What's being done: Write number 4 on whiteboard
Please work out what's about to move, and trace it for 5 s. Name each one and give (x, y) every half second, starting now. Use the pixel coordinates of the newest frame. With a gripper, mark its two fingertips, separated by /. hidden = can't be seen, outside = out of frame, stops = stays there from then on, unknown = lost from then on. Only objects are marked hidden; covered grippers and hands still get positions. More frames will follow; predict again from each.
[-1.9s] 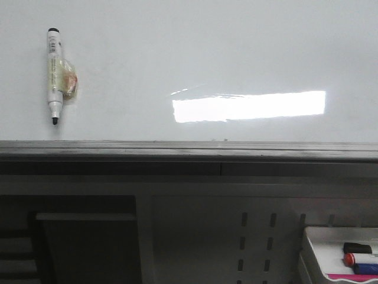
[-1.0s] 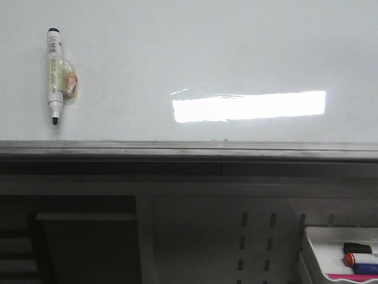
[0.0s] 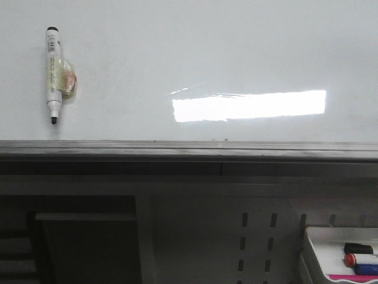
white marker with taped magnet: (57, 77) (57, 77) (57, 77) (57, 77) (68, 73) (81, 69) (95, 65) (94, 56) (94, 61) (95, 61) (137, 19)
robot's left gripper: outside outside outside outside (43, 97)/(77, 93) (64, 110)/(71, 109) (75, 104)/(80, 111) (68, 106)/(70, 119) (69, 109)/(70, 123) (68, 103)/(70, 122) (10, 49)/(31, 69)
robot's right gripper: outside outside outside outside outside outside outside (307, 13)/(326, 11) outside outside outside

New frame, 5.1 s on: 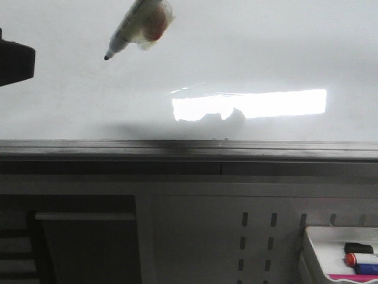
white marker with taped magnet: (145, 11) (147, 39) (184, 58) (171, 52) (159, 72) (113, 77) (82, 73) (76, 73) (39, 67) (49, 90) (59, 90)
robot's left gripper: (5, 49)/(28, 65) (3, 50)/(26, 64) (3, 50)/(26, 64) (3, 50)/(26, 64) (8, 52)/(30, 71) (63, 102)/(79, 133) (78, 116)/(82, 124) (76, 111)/(81, 118) (42, 107)/(50, 106) (52, 123)/(59, 121) (56, 120)/(72, 117)
robot's right gripper: outside (175, 4)/(183, 4) (209, 24)/(216, 24) outside (187, 45)/(195, 44) (131, 21)/(141, 20) (114, 7)/(125, 7) outside/(126, 1) outside outside outside

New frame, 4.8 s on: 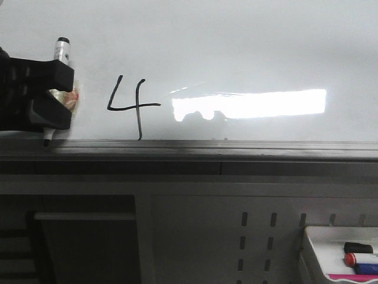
robot's left gripper: (59, 124)/(67, 123) (53, 114)/(78, 108) outside outside stops

